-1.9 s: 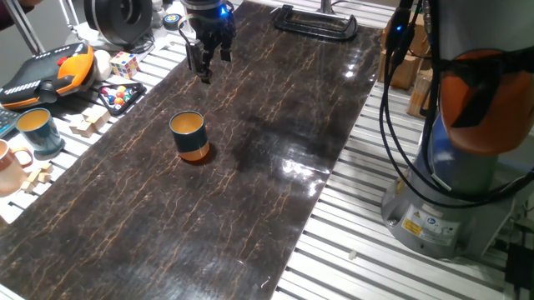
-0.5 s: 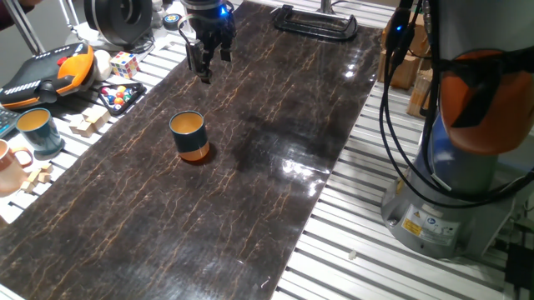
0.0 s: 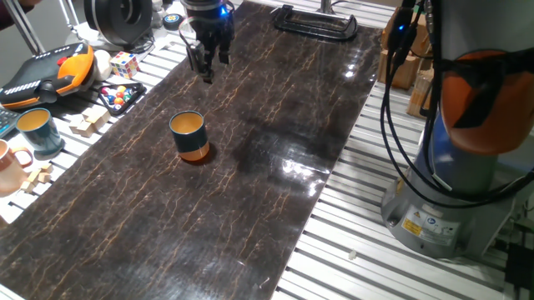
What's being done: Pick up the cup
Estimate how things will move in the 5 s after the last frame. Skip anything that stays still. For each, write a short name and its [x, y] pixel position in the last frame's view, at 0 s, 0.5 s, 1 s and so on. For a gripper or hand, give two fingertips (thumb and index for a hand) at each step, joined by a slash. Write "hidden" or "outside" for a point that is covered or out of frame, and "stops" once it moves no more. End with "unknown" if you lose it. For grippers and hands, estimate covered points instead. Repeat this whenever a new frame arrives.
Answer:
gripper: [210, 80]/[224, 65] [215, 78]/[220, 72] [213, 80]/[213, 80] [205, 87]/[205, 87] [197, 93]/[197, 93] [193, 93]/[193, 93] [190, 95]/[190, 95] [187, 101]/[187, 101] [184, 103]/[184, 103] [180, 107]/[180, 107] [179, 107]/[179, 107]

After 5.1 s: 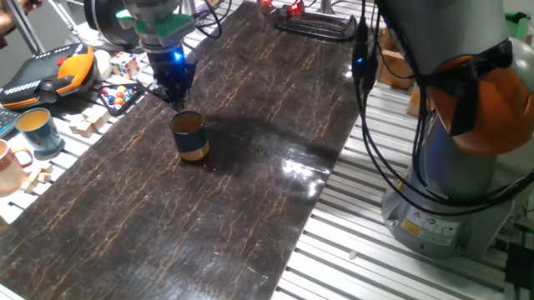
dark teal and orange cup: [189, 136] [189, 136] [189, 136] [189, 136] [189, 136] [189, 136] [191, 135] [192, 134] [193, 125] [193, 117] [192, 111]
human hand: [33, 1]/[39, 4] [30, 1]/[37, 3] [32, 1]/[38, 3] [35, 1]/[41, 5] [36, 1]/[42, 6] [37, 1]/[44, 6] [38, 1]/[44, 6] [37, 1]/[44, 5] [23, 20]/[25, 28] [13, 57]/[14, 65] outside
gripper: [179, 107]/[179, 107] [178, 108]/[179, 107] [165, 114]/[180, 106] [161, 123]/[179, 112] [164, 124]/[181, 114] [167, 125]/[182, 116] [171, 123]/[180, 118] [174, 121]/[178, 119] [177, 110]/[181, 108] [182, 100]/[186, 98] [186, 91]/[191, 90]

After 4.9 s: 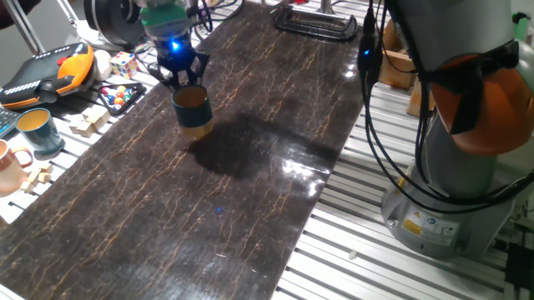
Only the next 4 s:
dark teal and orange cup: [193, 111] [191, 110] [189, 111] [184, 111] [184, 96] [181, 88] [181, 83] [182, 80] [182, 77]
gripper: [185, 93]/[190, 91] [188, 91]/[193, 90] [187, 90]/[192, 90] [187, 90]/[192, 90] [191, 76]/[196, 76] [193, 67]/[197, 68] [196, 64]/[200, 66] [199, 61]/[203, 63] [198, 56]/[202, 58]

